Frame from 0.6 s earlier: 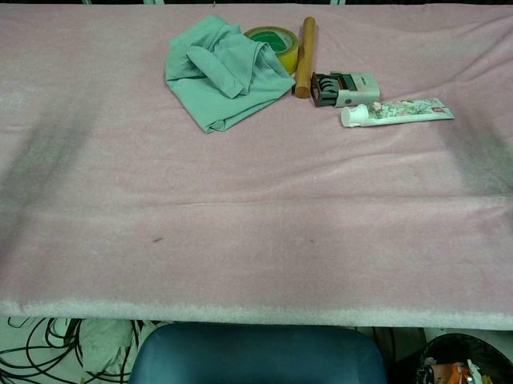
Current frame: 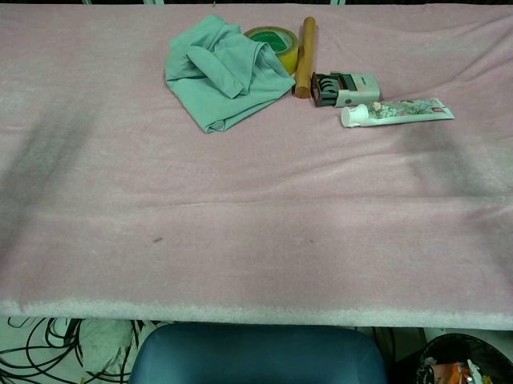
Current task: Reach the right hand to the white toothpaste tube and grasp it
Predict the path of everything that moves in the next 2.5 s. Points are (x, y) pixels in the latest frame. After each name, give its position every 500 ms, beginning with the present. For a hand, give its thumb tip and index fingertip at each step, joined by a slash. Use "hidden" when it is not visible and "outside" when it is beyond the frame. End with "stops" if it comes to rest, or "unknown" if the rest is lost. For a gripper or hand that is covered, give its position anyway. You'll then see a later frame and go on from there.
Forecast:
white toothpaste tube: (397, 113) (397, 113) (396, 113) (394, 113) (388, 99) (388, 42)
right robot hand: outside (419, 118)/(389, 65) (394, 127)/(373, 89) (383, 129)/(373, 103) (374, 110)/(371, 84) (378, 57)/(382, 23)

